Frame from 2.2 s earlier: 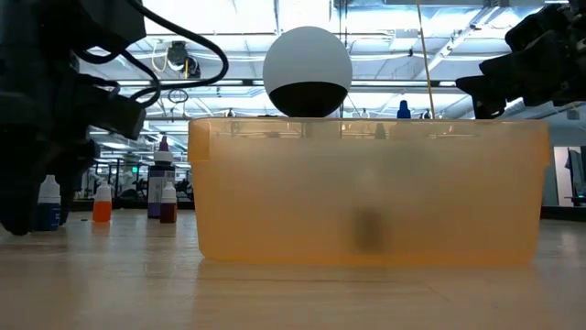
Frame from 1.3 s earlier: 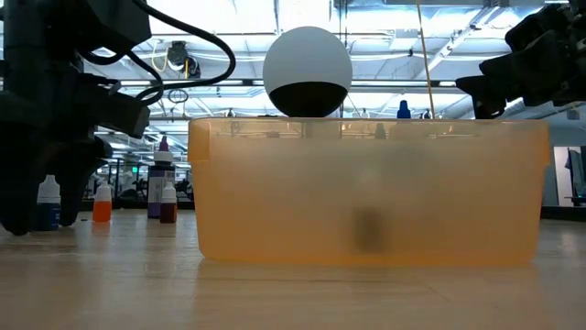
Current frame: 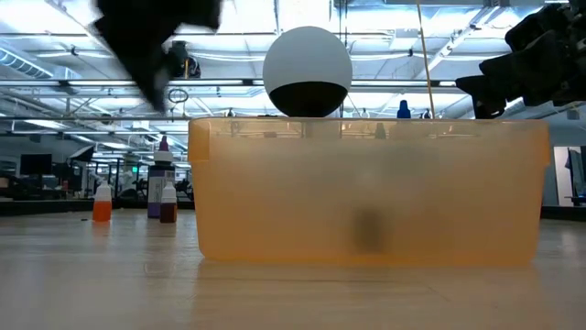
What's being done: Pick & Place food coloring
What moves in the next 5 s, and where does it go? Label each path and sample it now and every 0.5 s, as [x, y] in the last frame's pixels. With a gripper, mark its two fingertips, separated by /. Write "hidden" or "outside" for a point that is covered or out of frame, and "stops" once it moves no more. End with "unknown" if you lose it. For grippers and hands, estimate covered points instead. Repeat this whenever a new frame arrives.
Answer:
translucent orange bin: [368, 192] [353, 191] [339, 191] [324, 191] stops
tall blue-capped food coloring bottle: [402, 172] [395, 172] [388, 172] [381, 171] stops
small dark green food coloring bottle: [368, 214] [356, 214] [344, 214] [331, 214] stops
robot's left gripper: [167, 115]/[162, 110] [277, 138]/[273, 137] [272, 218]/[268, 220] [276, 222]/[271, 225] [282, 211]/[272, 217] [268, 131]/[256, 127] [249, 143]/[248, 143] [253, 170]/[251, 171] [249, 204]/[246, 211] stops

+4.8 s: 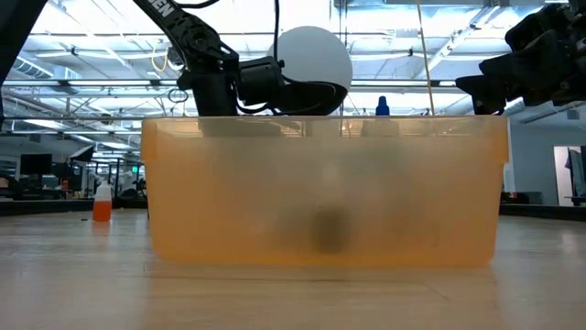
translucent orange bin: [324, 191] [324, 191] [324, 191] [324, 191] [307, 190] [265, 190] [242, 189] stops
tall blue-capped food coloring bottle: [381, 171] [381, 171] [381, 171] [381, 171] [375, 171] [360, 171] [350, 170] stops
small dark green food coloring bottle: [331, 214] [331, 214] [331, 214] [331, 214] [312, 214] [268, 213] [244, 213] stops
robot's left gripper: [248, 208]/[246, 212] [244, 207]/[243, 208] [249, 141]/[247, 141] [252, 123]/[246, 121] [250, 177]/[244, 176] [244, 195]/[238, 196] [247, 228]/[240, 230] [260, 191]/[241, 191] [185, 104]/[170, 96] [116, 169]/[115, 171] [113, 198]/[114, 202]

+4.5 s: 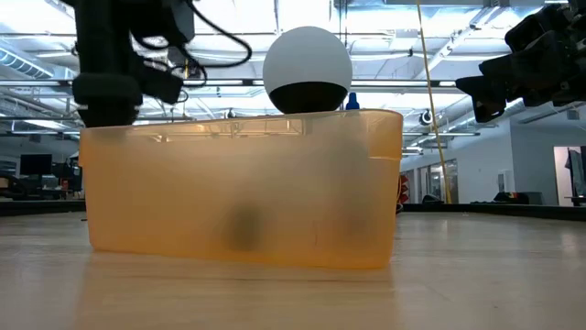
small orange food coloring bottle: hidden hidden hidden hidden hidden hidden hidden [239, 10] [270, 51] hidden hidden
robot's left gripper: [116, 169]/[115, 171] [113, 198]/[114, 202] [106, 215]/[107, 219] [104, 216]/[106, 219] [101, 216]/[103, 219] [107, 216]/[107, 217] [164, 117]/[162, 114] [251, 3]/outside [275, 91]/[273, 90] [282, 161]/[280, 161] [278, 195]/[276, 195]

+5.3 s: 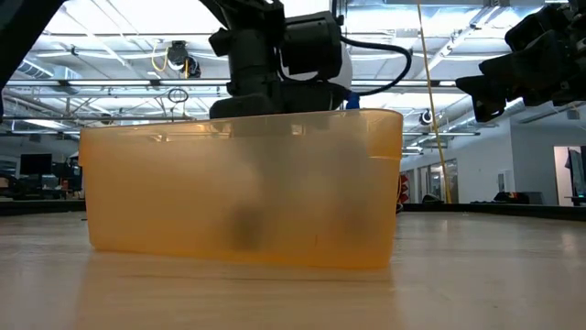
robot's left gripper: [275, 206]/[273, 206] [269, 217]/[267, 217] [276, 203]/[271, 203] [218, 116]/[212, 112] [182, 171]/[176, 171] [188, 188]/[182, 188] [183, 192]/[175, 195] [184, 169]/[171, 169] [183, 173]/[164, 178] [185, 178]/[167, 186] [186, 104]/[180, 109]

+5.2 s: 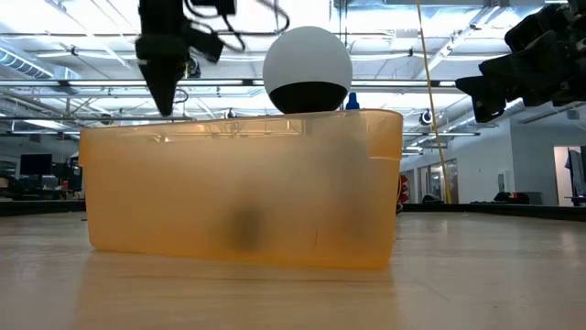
tall purple food coloring bottle: hidden hidden hidden hidden hidden [230, 86] [252, 156] [258, 182] stops
robot's left gripper: [165, 117]/[164, 118] [162, 161]/[160, 161] [157, 188]/[154, 190] [167, 188]/[165, 189] [162, 180]/[160, 180] [246, 77]/[245, 70] [258, 161]/[255, 162] [263, 183]/[260, 184] [236, 119]/[232, 111] [168, 168]/[152, 172] [174, 200]/[162, 206]

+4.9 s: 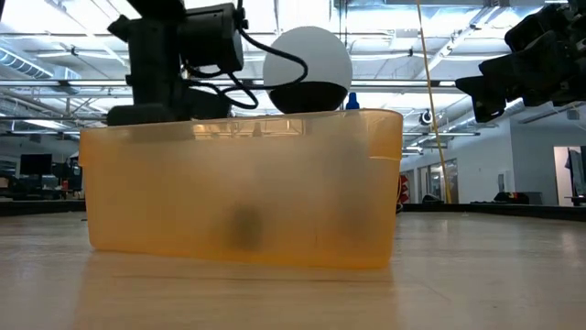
robot's left gripper: [176, 195]/[164, 201] [179, 206]/[169, 213] [177, 208]/[167, 213] [181, 208]/[176, 210] [208, 136]/[206, 135] [257, 99]/[254, 96] [291, 192]/[289, 192] [295, 209]/[292, 209] [313, 181]/[304, 177] [248, 115]/[238, 112] [219, 154]/[216, 155]

